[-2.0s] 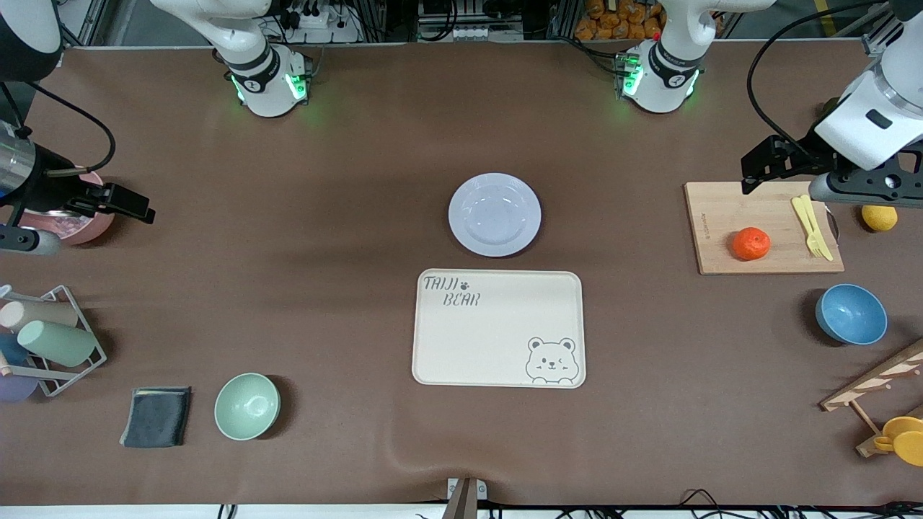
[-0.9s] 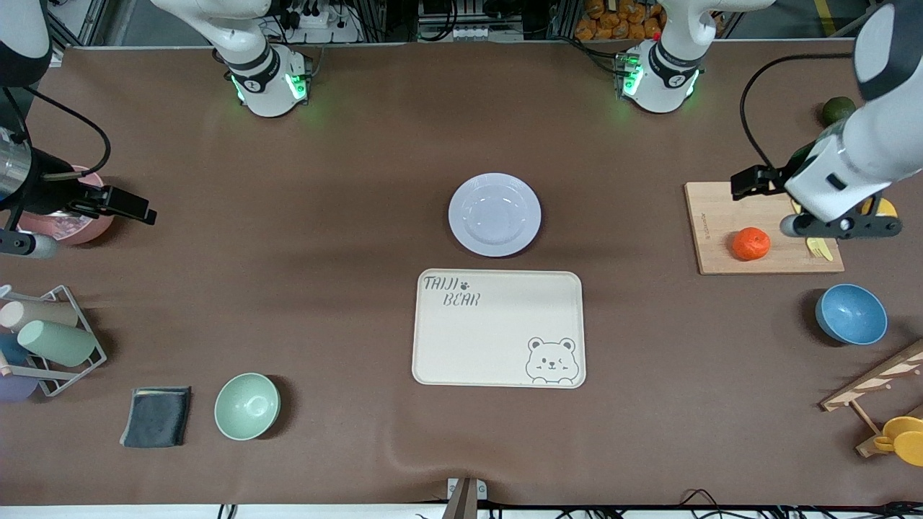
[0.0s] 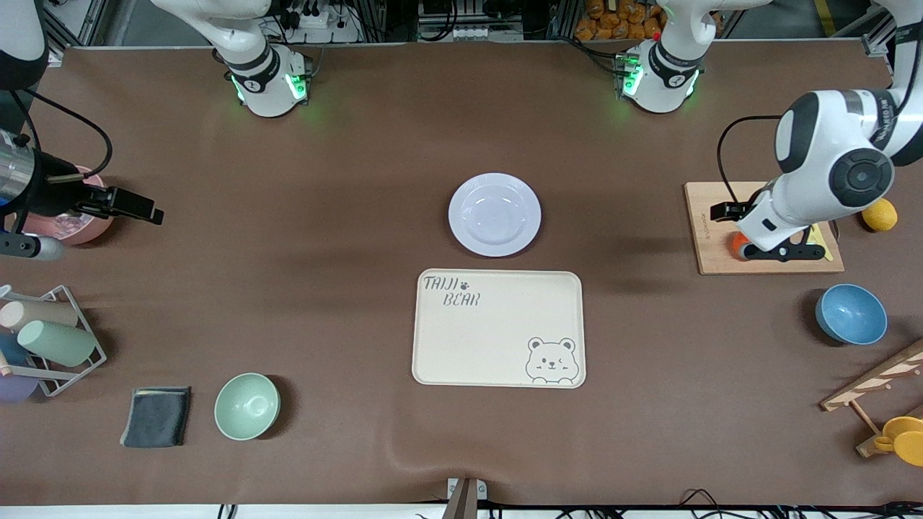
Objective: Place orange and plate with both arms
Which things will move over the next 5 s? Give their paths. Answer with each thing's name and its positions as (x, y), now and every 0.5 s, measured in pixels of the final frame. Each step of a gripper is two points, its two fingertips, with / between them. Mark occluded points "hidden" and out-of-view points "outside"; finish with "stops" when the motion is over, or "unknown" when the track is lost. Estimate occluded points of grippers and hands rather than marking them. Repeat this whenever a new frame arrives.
robot's left gripper: (720, 218)/(766, 217) (733, 225)/(778, 229) (743, 228)/(784, 238) (743, 233)/(781, 246) (736, 236)/(773, 250) (737, 241)/(764, 252) (737, 248)/(767, 261) (701, 247)/(735, 256) (617, 227)/(650, 231) (524, 205)/(555, 205) (484, 207)/(511, 206)
robot's right gripper: (111, 213)/(159, 218) (111, 214)/(158, 220) (114, 215)/(160, 220) (113, 215)/(158, 221) (114, 215)/(159, 220) (114, 215)/(159, 220) (126, 215)/(169, 220) (164, 228)/(203, 231) (225, 248)/(252, 254) (263, 247)/(281, 255) (293, 251)/(305, 256)

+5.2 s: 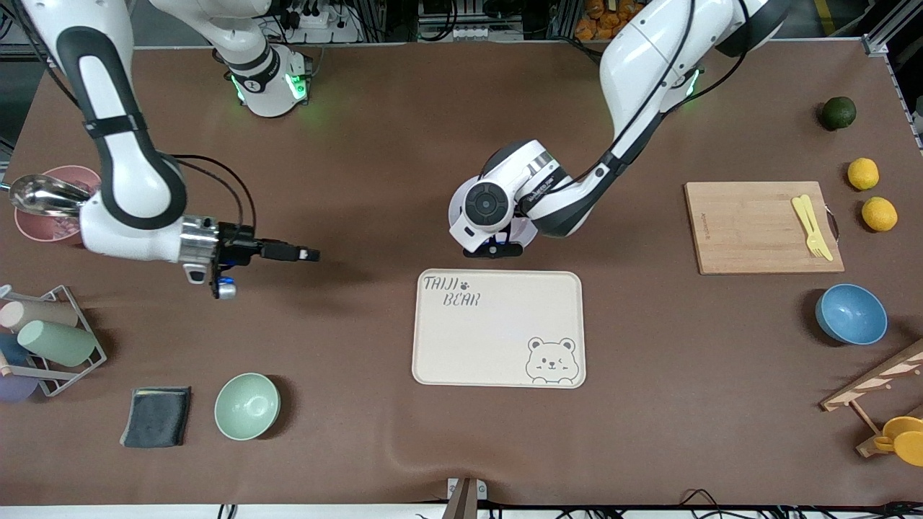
orange: hidden hidden hidden (490, 219) (490, 219) (490, 219) (490, 219) (491, 219) (497, 222) (510, 237) (520, 260)
white plate: (495, 215) (495, 215) (495, 215) (495, 215) (495, 215) (495, 215) (495, 215) (495, 215) (498, 216) (505, 225) (515, 245)
robot's left gripper: (481, 214)/(508, 213) (477, 220)/(504, 218) (469, 229)/(507, 227) (551, 267)/(597, 259) (652, 262)/(705, 260) (764, 204)/(824, 205) (790, 173)/(853, 178) (794, 172)/(858, 174) (792, 172)/(856, 174) (789, 171)/(853, 174) (780, 170)/(844, 174)
robot's right gripper: (309, 251)/(320, 255) (345, 245)/(356, 247) (348, 247)/(359, 248) (387, 241)/(397, 241) (419, 230)/(430, 229) (432, 224)/(444, 224) (447, 214)/(458, 213) (449, 213)/(459, 212) (459, 211)/(461, 211) (470, 212)/(471, 211) (475, 228)/(476, 227)

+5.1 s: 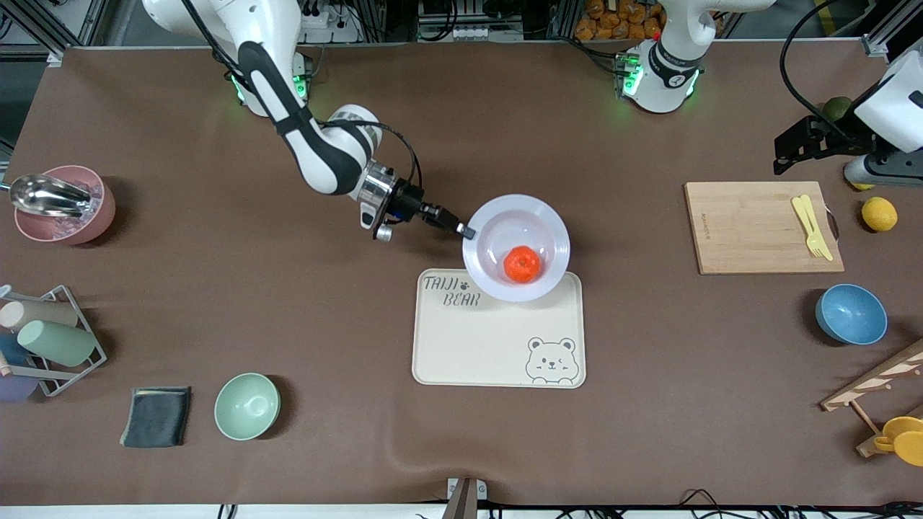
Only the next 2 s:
orange: (522, 264) (515, 317) (512, 333) stops
white plate: (516, 248) (510, 302) (506, 318) (501, 319) (499, 320)
robot's right gripper: (474, 235)/(475, 235) (472, 286)/(473, 287) (468, 302)/(468, 302) (459, 301)/(465, 304) (441, 309)/(452, 314)

